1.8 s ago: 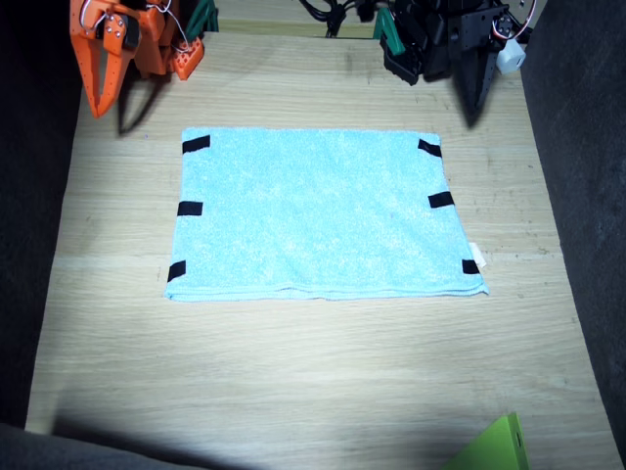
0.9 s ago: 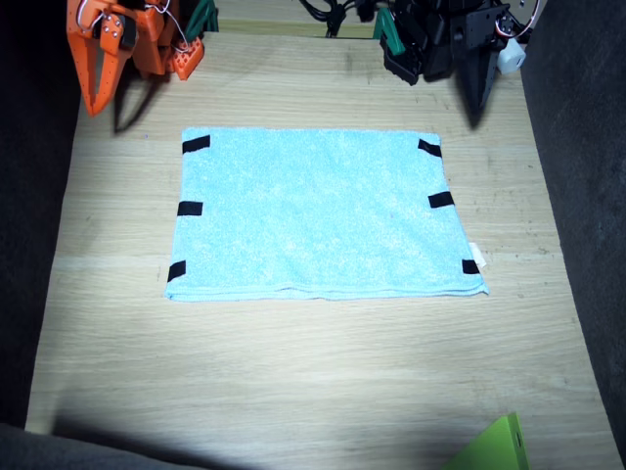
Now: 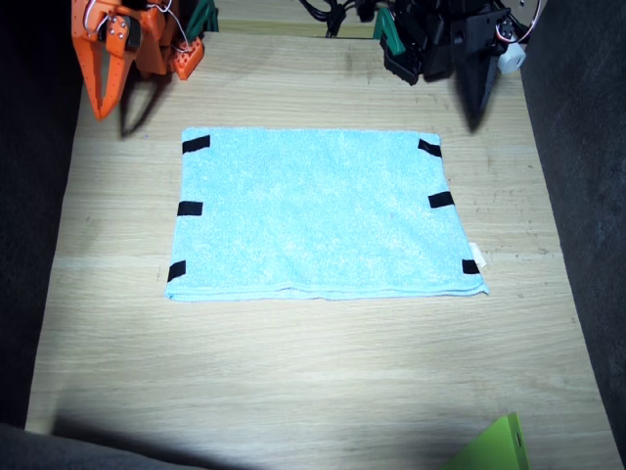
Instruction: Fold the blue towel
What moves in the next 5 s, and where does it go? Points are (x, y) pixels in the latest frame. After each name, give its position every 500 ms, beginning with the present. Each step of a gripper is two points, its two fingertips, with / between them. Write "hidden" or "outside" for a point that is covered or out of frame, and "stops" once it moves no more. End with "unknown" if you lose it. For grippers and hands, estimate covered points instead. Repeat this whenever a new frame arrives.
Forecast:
blue towel with black tape: (319, 213) (319, 213) (319, 213) (319, 213) (319, 213) (317, 212) (316, 211) (332, 209) (349, 210) (355, 209) (358, 207)
left orange gripper: (99, 118)/(102, 117) (113, 152)/(117, 150) (145, 160)/(168, 157) (171, 169)/(207, 164) (175, 173)/(202, 170) (183, 161)/(201, 158) (192, 148)/(201, 145) (232, 142)/(237, 137) (277, 142)/(283, 137) (300, 143)/(306, 138) (318, 145)/(323, 138)
right black gripper: (474, 123)/(477, 121) (492, 150)/(495, 148) (477, 158)/(487, 155) (465, 164)/(480, 161) (464, 161)/(478, 158) (459, 161)/(473, 157) (454, 160)/(468, 156) stops

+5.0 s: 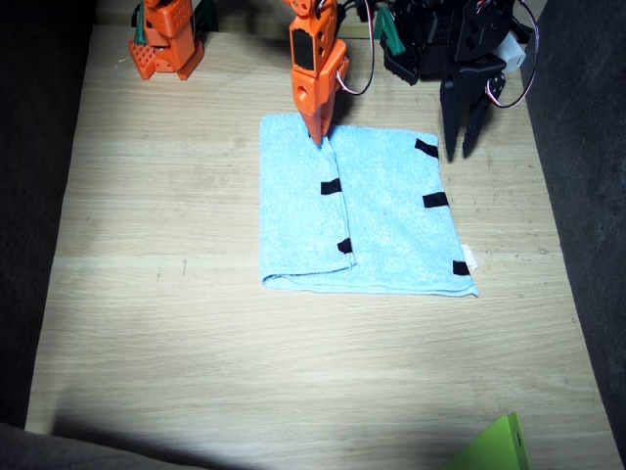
left orange gripper: (318, 145)/(323, 138) (277, 153)/(290, 145) (239, 155)/(256, 148) (211, 154)/(229, 148) (212, 157)/(230, 151) (212, 160)/(230, 154) (215, 162)/(233, 156) (214, 159)/(231, 153) (205, 146)/(223, 139) (194, 135)/(212, 130) (194, 137)/(212, 132)
right black gripper: (450, 161)/(465, 156) (447, 158)/(469, 153) (438, 165)/(467, 157) (427, 173)/(458, 163) (423, 164)/(450, 158) (434, 175)/(465, 167) (439, 192)/(470, 185) (428, 197)/(455, 188) (425, 195)/(441, 186) (422, 191)/(433, 183) (420, 196)/(430, 189)

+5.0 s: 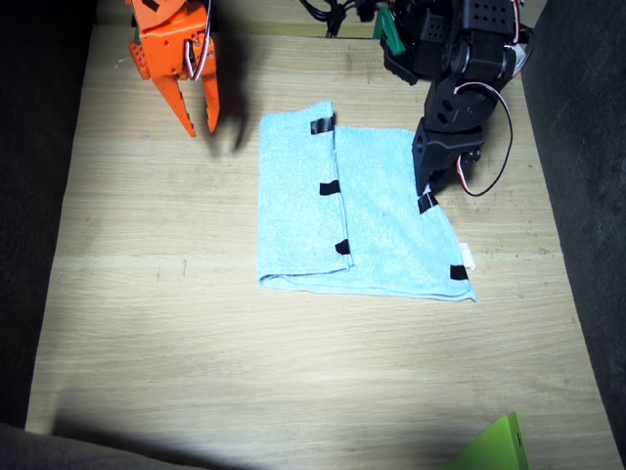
blue towel with black tape: (355, 210) (344, 207) (333, 205) (324, 203) (320, 203) (315, 201) (312, 200) (314, 204) (313, 204) (311, 200) (308, 196)
left orange gripper: (194, 137)/(212, 132) (196, 141)/(214, 135) (199, 144)/(216, 138) (200, 146)/(216, 141) (195, 144)/(211, 139) (193, 145)/(210, 139) (198, 146)/(214, 140) (204, 144)/(219, 139) stops
right black gripper: (420, 196)/(430, 189) (398, 183)/(409, 178) (377, 171)/(387, 168) (356, 161)/(366, 160) (336, 164)/(346, 165) (317, 161)/(326, 164) (308, 168)/(317, 172) (316, 184)/(324, 187) (316, 184)/(325, 192) (306, 174)/(318, 190) (295, 164)/(311, 189)

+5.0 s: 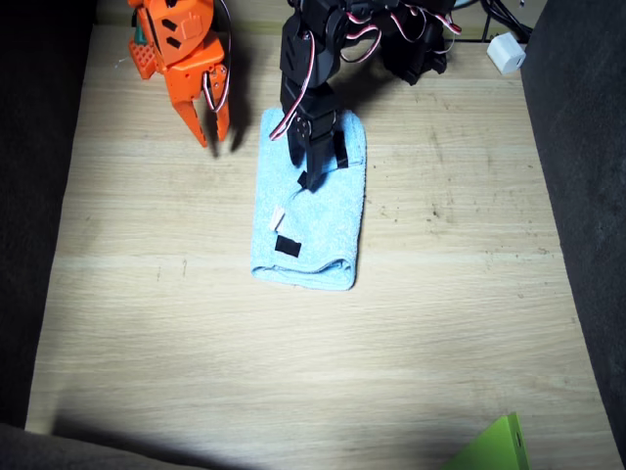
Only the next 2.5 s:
left orange gripper: (205, 147)/(221, 140) (181, 150)/(191, 145) (156, 153)/(162, 151) (135, 142)/(139, 141) (117, 128)/(121, 126) (106, 124)/(109, 122)
right black gripper: (295, 164)/(311, 189) (367, 171)/(377, 184) (438, 177)/(444, 179) (468, 151)/(471, 149) (472, 121)/(475, 119) (478, 119)/(481, 117)

